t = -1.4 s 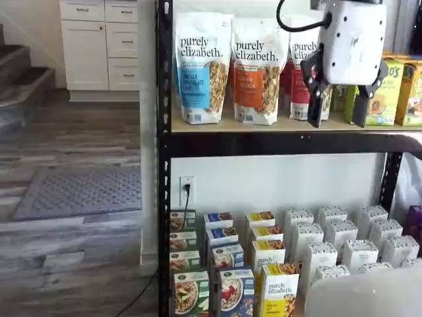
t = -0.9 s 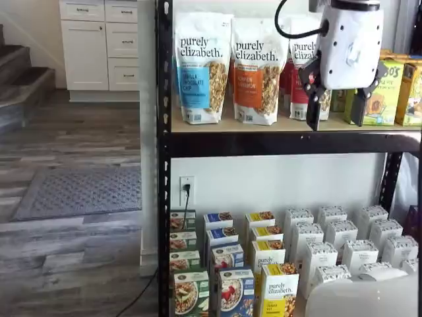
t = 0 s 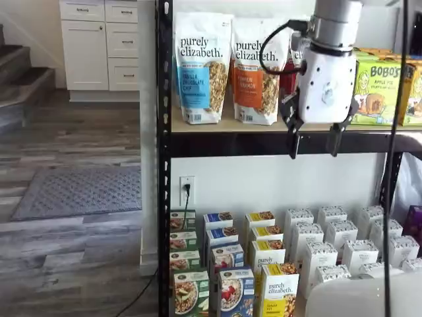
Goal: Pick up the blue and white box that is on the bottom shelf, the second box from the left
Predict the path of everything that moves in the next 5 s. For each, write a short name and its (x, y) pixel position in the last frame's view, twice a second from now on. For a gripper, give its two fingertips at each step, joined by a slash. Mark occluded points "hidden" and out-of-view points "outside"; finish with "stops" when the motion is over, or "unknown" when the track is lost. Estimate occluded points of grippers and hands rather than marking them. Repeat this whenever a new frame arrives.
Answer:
white gripper with black fingers: (293, 158)/(334, 156) (282, 178)/(322, 176) (273, 207)/(311, 203) (262, 233)/(298, 231) (252, 252)/(286, 250) (243, 269)/(275, 267) (236, 276)/(268, 274) (233, 280)/(264, 279) (232, 284)/(262, 282) (232, 289)/(261, 286) (231, 293)/(260, 290)

